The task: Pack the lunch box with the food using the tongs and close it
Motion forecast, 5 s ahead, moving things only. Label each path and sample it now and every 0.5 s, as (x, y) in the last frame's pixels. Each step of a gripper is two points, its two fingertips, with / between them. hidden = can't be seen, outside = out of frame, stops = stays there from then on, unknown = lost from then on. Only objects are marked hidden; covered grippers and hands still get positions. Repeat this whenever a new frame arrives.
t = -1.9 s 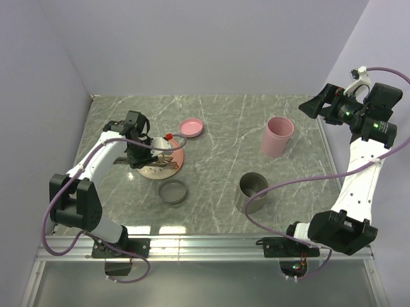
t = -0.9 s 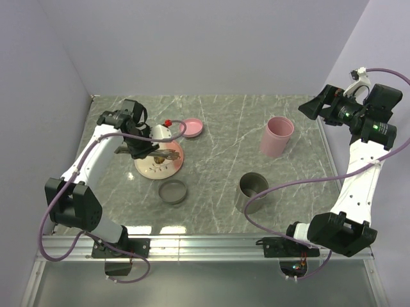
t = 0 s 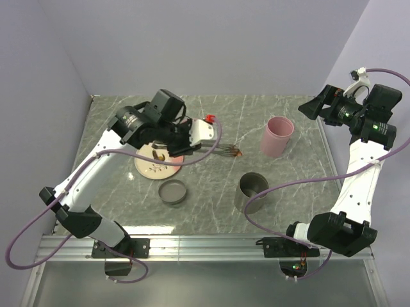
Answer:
metal tongs: (205, 148) (211, 162) (216, 169) (194, 152) (148, 153) (135, 158) (143, 159) (146, 161) (147, 161) (147, 160) (147, 158)
small orange food piece: (238, 153) (247, 172) hidden hidden hidden hidden hidden hidden hidden hidden hidden
robot's left gripper: (192, 145)/(192, 153) (205, 165)/(205, 174) (212, 165)/(212, 177) (196, 152)/(198, 164) (135, 154)/(144, 159) (125, 163)/(135, 165) (136, 163)/(146, 165) (139, 164)/(148, 165) (142, 164)/(149, 166) (144, 164)/(149, 165) (142, 160)/(147, 161)

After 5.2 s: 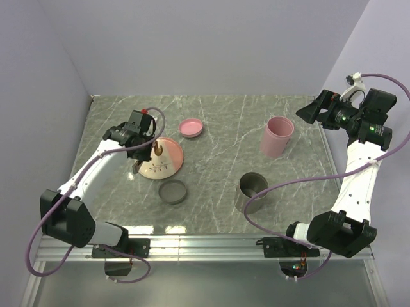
metal tongs: (146, 156) (157, 141) (189, 140) (221, 160) (231, 174) (231, 173) (213, 154) (166, 134) (135, 142) (133, 159) (143, 162)
brown food piece: (158, 150) (177, 132) (216, 135) (251, 162) (260, 179) hidden hidden hidden hidden hidden hidden
robot's left gripper: (143, 158)/(147, 159) (150, 140)/(154, 141) (187, 138)/(190, 140) (222, 165)/(224, 169) (228, 176)/(231, 179) (226, 173)/(229, 179) (219, 163)/(223, 169) (158, 130)/(164, 134) (127, 150)/(132, 154) (128, 160)/(132, 166) (136, 163)/(141, 172)

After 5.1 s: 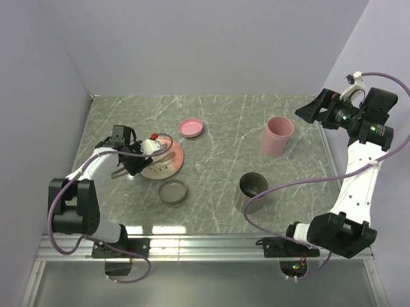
grey lid with brown strap: (173, 191) (173, 191) (173, 191) (173, 191) (173, 191) (173, 191) (173, 190) (184, 171) (197, 133) (204, 100) (197, 88)
robot's left gripper: (136, 162)/(141, 171) (136, 160)/(142, 170) (135, 157)/(142, 172) (135, 150)/(143, 168) (146, 157)/(148, 179) (165, 189)/(156, 206) (167, 200)/(164, 205) (184, 187)/(184, 187) (210, 148)/(210, 149) (209, 110)/(209, 110) (198, 89)/(198, 89)
robot's right gripper: (296, 111)/(313, 116) (296, 112)/(313, 116) (296, 112)/(313, 116) (296, 112)/(313, 116) (296, 112)/(313, 116) (295, 117)/(313, 118) (292, 126)/(310, 125) (287, 129)/(303, 125) (276, 118)/(289, 112) (259, 100)/(263, 96) (228, 83)/(229, 82)

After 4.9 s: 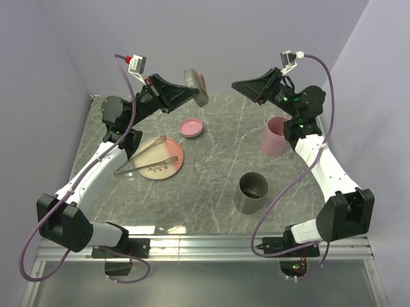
grey lid with brown strap: (197, 88) (200, 92) (205, 100) (209, 108) (212, 114) (242, 135) (257, 159) (258, 177) (258, 184) (256, 185) (255, 186)
robot's left gripper: (198, 89)/(198, 89) (203, 95)/(203, 95) (207, 106)/(207, 106) (211, 111)/(211, 111) (213, 117)/(212, 121) (185, 104)/(192, 108) (168, 123)/(181, 131) (161, 134)/(175, 142) stops
robot's right gripper: (232, 84)/(233, 83) (208, 90)/(210, 86) (210, 103)/(211, 99) (212, 105)/(213, 101) (217, 111)/(217, 111) (245, 127)/(245, 127) (265, 154)/(265, 154) (257, 174)/(257, 174) (258, 180)/(258, 180) stops

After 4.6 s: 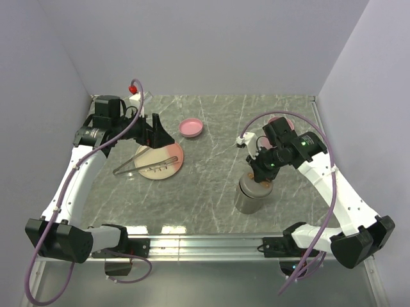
grey lid with brown strap: (256, 185) (255, 186) (254, 186) (253, 187) (252, 188) (252, 188) (252, 187) (252, 187) (252, 187) (246, 189) (231, 189)
grey cylindrical lunch box: (251, 193) (251, 193) (251, 193) (251, 193) (251, 194) (250, 194) (250, 194) (250, 194) (250, 194) (244, 196) (230, 196)
robot's right gripper: (256, 179)/(256, 179) (254, 181)/(254, 181) (253, 182)/(253, 182) (252, 184)/(252, 184) (251, 185)/(251, 185) (250, 186)/(253, 180) (265, 172)/(271, 166) (277, 195)/(280, 181) (268, 198)/(267, 176) (258, 209)/(254, 188) (238, 205)/(239, 185)

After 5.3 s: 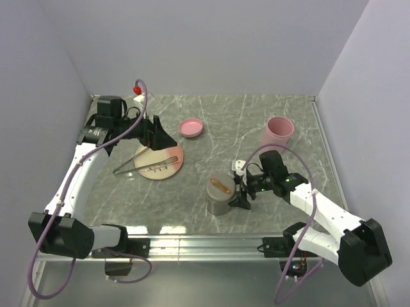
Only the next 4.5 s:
grey lid with brown strap: (220, 188) (202, 186) (184, 182) (177, 178) stops
grey cylindrical lunch box: (220, 195) (203, 193) (185, 190) (178, 186) stops
robot's left gripper: (165, 136)/(176, 143) (162, 132)/(172, 136) (158, 129)/(169, 133) (156, 129)/(167, 132) (156, 112)/(171, 117) (182, 113)/(193, 125) (194, 126)/(202, 136) (195, 129)/(201, 137) (197, 133)/(201, 137) (200, 136)/(200, 136)
robot's right gripper: (229, 204)/(230, 185) (211, 202)/(213, 183) (193, 200)/(196, 181) (185, 193)/(189, 175) (205, 193)/(209, 173) (233, 157)/(247, 141) (241, 156)/(257, 144) (242, 155)/(258, 145) (243, 154)/(258, 145) (243, 152)/(258, 145)

